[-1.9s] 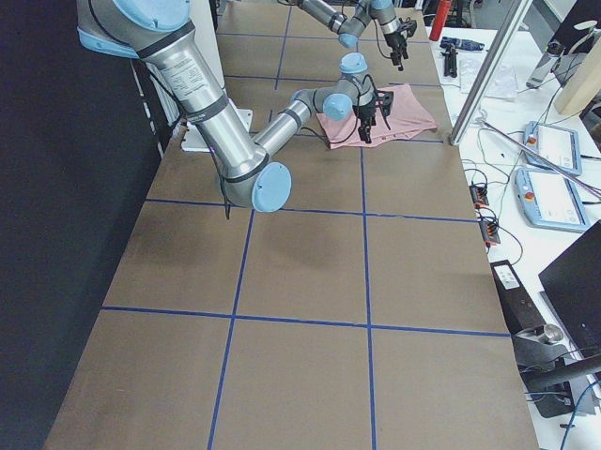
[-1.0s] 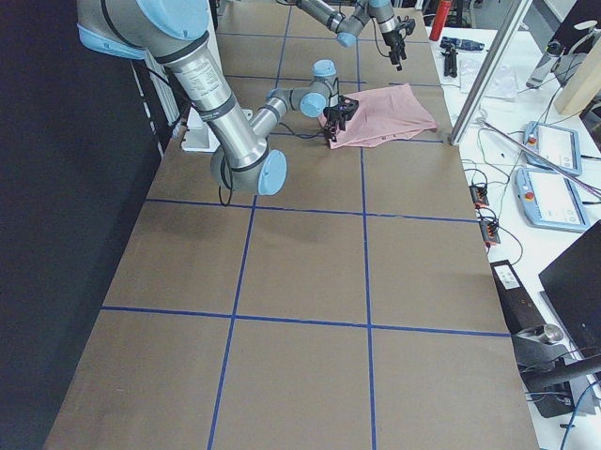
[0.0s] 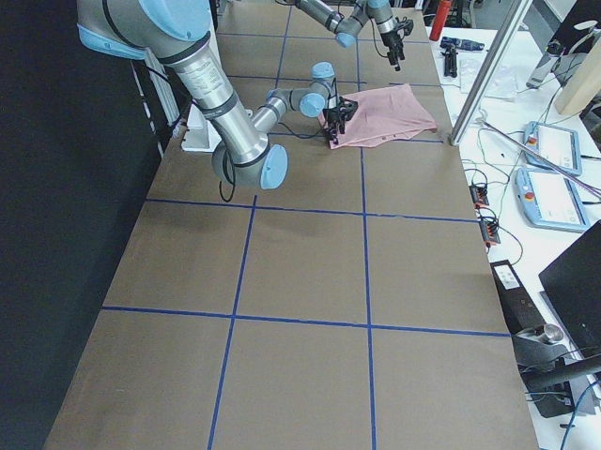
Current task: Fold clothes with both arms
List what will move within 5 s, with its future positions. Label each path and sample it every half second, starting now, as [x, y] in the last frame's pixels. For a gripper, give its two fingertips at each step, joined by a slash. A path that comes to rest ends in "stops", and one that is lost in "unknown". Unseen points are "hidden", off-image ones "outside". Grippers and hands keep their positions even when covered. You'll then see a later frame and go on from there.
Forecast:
pink garment: [380, 116] [381, 116] [381, 116] [376, 118] [357, 126] [339, 132] [334, 133] [330, 133] stops
robot's left gripper: [402, 63]/[398, 73] [401, 63]/[397, 73] [401, 63]/[397, 73] [401, 63]/[397, 73] [400, 63]/[396, 73] [400, 63]/[396, 73] [400, 62]/[395, 72] [381, 63]/[378, 70] [324, 76]/[323, 82] [289, 93]/[289, 100] [281, 102]/[281, 108]
robot's right gripper: [342, 134]/[336, 144] [341, 137]/[336, 146] [339, 138]/[338, 139] [340, 136]/[340, 136] [315, 137]/[314, 137] [286, 138]/[285, 139] [282, 135]/[280, 139] [294, 117]/[287, 133] stops

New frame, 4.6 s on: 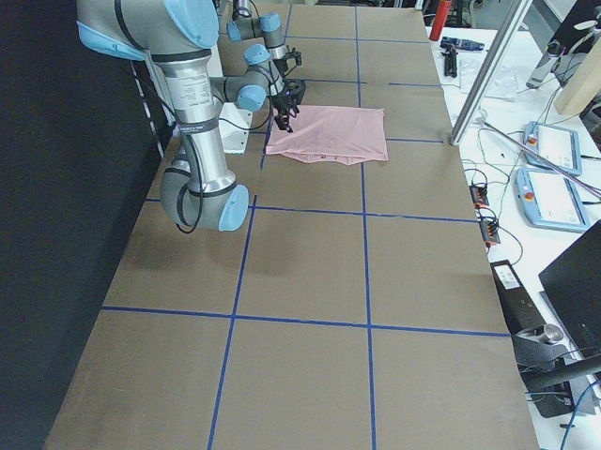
robot's left gripper: [285, 97]/[286, 104] [279, 103]/[279, 109] [276, 106]/[276, 112] stops
robot's right gripper: [297, 115]/[291, 132] [297, 115]/[291, 133] [297, 115]/[291, 133] [297, 115]/[291, 133] [297, 115]/[291, 133] [295, 122]/[287, 138] [289, 133]/[279, 145] [284, 137]/[275, 148] [280, 138]/[272, 148] [279, 140]/[270, 150] [279, 143]/[271, 153]

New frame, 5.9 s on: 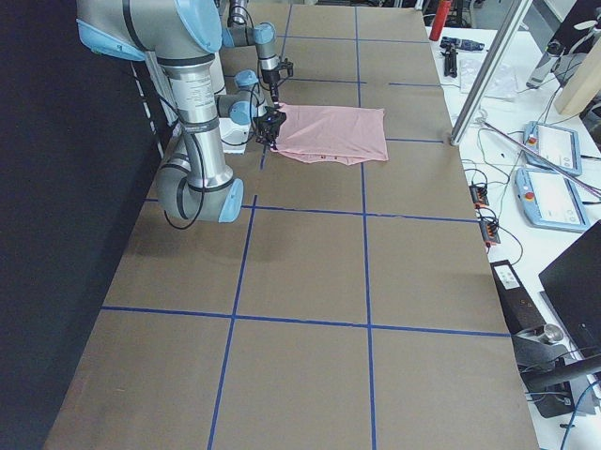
pink garment: [329, 133] [323, 132] [318, 130] [314, 131] [312, 133] [312, 135] [317, 136] [322, 137] stops
robot's left gripper: [278, 110]/[278, 110] [278, 110]/[278, 110] [276, 92]/[276, 93] [270, 63]/[270, 63] [291, 80]/[291, 80] [326, 93]/[325, 94] [342, 105]/[342, 105] [354, 101]/[354, 107] [367, 77]/[363, 87] [380, 32]/[373, 43] outside
robot's right gripper: [276, 148]/[275, 150] [278, 146]/[278, 146] [277, 124]/[277, 124] [269, 109]/[268, 110] [279, 118]/[279, 119] [307, 132]/[307, 132] [327, 139]/[327, 140] [354, 145]/[349, 152] [377, 137]/[371, 153] [394, 147]/[396, 166] [397, 210]/[407, 235]

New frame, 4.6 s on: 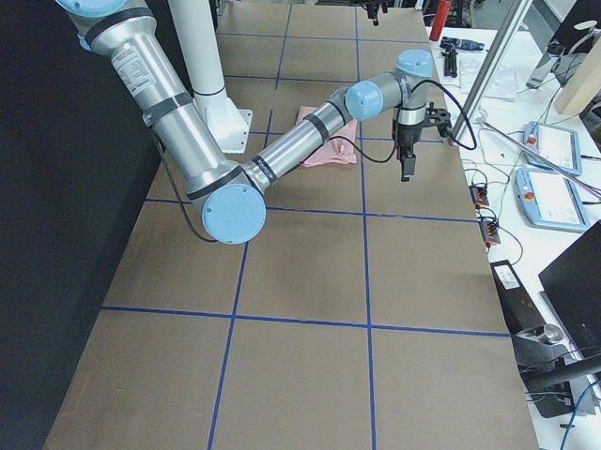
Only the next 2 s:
robot's left gripper: [384, 18]/[375, 29] outside outside outside outside
robot's right gripper: [399, 159]/[404, 180] [385, 233]/[394, 260] [345, 278]/[350, 310] [340, 280]/[344, 312] [340, 280]/[344, 313]

